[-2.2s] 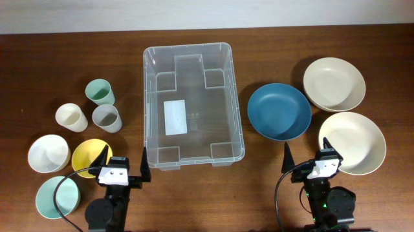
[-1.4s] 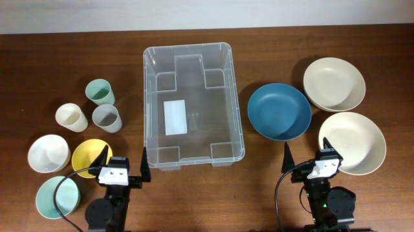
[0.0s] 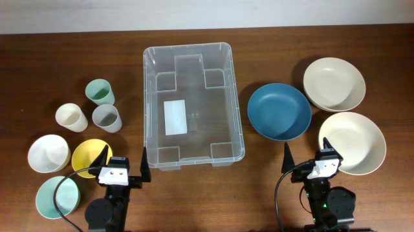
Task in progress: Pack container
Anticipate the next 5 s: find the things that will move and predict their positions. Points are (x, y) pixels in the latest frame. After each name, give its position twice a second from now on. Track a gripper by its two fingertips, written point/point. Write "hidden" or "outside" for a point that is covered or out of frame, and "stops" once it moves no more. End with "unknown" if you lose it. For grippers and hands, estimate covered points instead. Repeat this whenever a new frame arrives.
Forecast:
blue bowl: (279, 111) (279, 111) (279, 111) (279, 111) (279, 111) (279, 111) (279, 111) (273, 107) (268, 106) (253, 96) (228, 83)
robot's left gripper: (108, 145)/(144, 148) (108, 146)/(144, 147) (102, 136)/(139, 137) (104, 126)/(140, 127) (105, 126)/(141, 127) (105, 122)/(141, 124) stops
robot's right gripper: (287, 143)/(321, 139) (287, 142)/(320, 140) (296, 124)/(331, 124) (287, 120)/(321, 122) (289, 119)/(315, 138) (283, 119)/(306, 138) (276, 121)/(297, 141) (283, 128)/(288, 133) (284, 128)/(284, 128) (291, 103)/(291, 103) (285, 65)/(285, 65)

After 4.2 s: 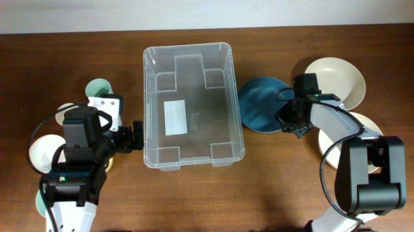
blue bowl: (267, 104) (243, 91) (218, 78) (202, 73) (199, 82) (195, 91) (193, 94) stops
large cream bowl: (334, 84) (334, 84) (334, 84) (334, 84) (334, 84) (334, 84) (334, 84) (334, 84) (336, 85) (342, 88) (311, 55)
robot's right gripper: (284, 125)/(284, 125) (298, 87)/(298, 87) (262, 69)/(262, 69) (221, 70)/(221, 70) (214, 75)/(216, 74) (212, 80)/(225, 77) (308, 49)/(344, 52) (301, 85)/(331, 85) (304, 91)/(316, 91) (311, 87)/(311, 87) (313, 59)/(313, 59)

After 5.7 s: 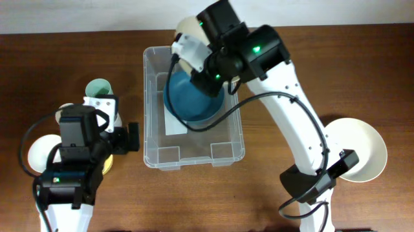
large cream bowl: (211, 50) (204, 65) (198, 80) (191, 95) stops
large cream bowl: (353, 150) (353, 150) (353, 150) (353, 150) (353, 150) (353, 150) (353, 150) (353, 150) (353, 150) (355, 146) (363, 127)
robot's left gripper: (97, 123)/(135, 124) (69, 127)/(109, 120) stops
robot's right gripper: (193, 79)/(193, 79) (189, 103)/(189, 103) (184, 108)/(185, 104) (193, 82)/(201, 71) (331, 76)/(360, 85) (352, 123)/(384, 147) (321, 118)/(350, 134) (315, 123)/(341, 137) (315, 128)/(336, 139) (324, 134)/(326, 135) (330, 102)/(330, 102)

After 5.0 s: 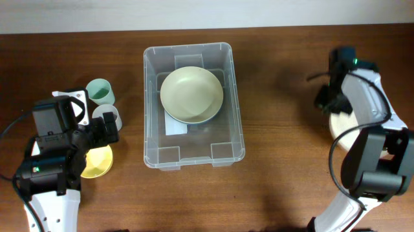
large cream bowl: (363, 127) hidden (192, 78) (192, 94) stops
robot's left gripper: (71, 127)/(110, 120) (71, 127)/(110, 120) (71, 127)/(110, 120) (71, 128)/(111, 120) (72, 128)/(111, 121) (78, 121)/(116, 115) (93, 114)/(128, 110) (104, 115)/(135, 112) (117, 122)/(132, 120) (122, 120)/(126, 120) (122, 120)/(122, 119)
robot's right gripper: (331, 109)/(331, 109) (220, 78)/(220, 78) (185, 108)/(185, 108) (187, 114)/(187, 99) (281, 45)/(317, 46) (339, 91)/(372, 112) (302, 132)/(335, 145) stops

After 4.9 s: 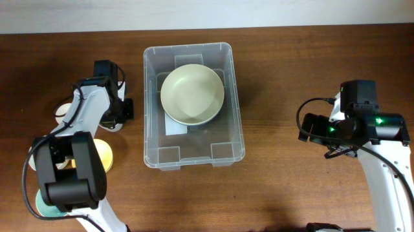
grey cup: (108, 118) hidden (208, 122) (212, 128) (214, 134) (213, 142) stops
robot's left gripper: (123, 120)/(123, 120) (143, 89)/(144, 89) (218, 119)/(219, 119) (226, 132)/(226, 132) (227, 134)/(228, 134) (227, 145)/(227, 145) (224, 147)/(234, 147) (199, 115)/(213, 115) (93, 78)/(118, 69) (106, 87)/(128, 82) (119, 93)/(122, 92)

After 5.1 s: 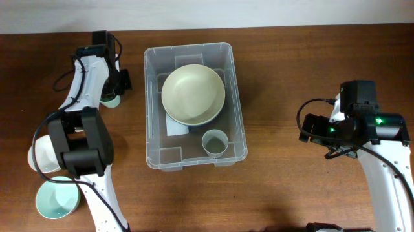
green cup: (107, 94) (116, 72) (185, 98) (211, 120) (213, 132) (215, 141) stops
robot's left gripper: (121, 93)/(121, 93) (129, 71)/(129, 71) (211, 100)/(211, 100) (229, 135)/(229, 135) (220, 137)/(235, 141) (95, 87)/(126, 75) (61, 105)/(88, 90) (82, 116)/(94, 110) (88, 114)/(88, 114) (120, 79)/(120, 79) (214, 121)/(214, 121)

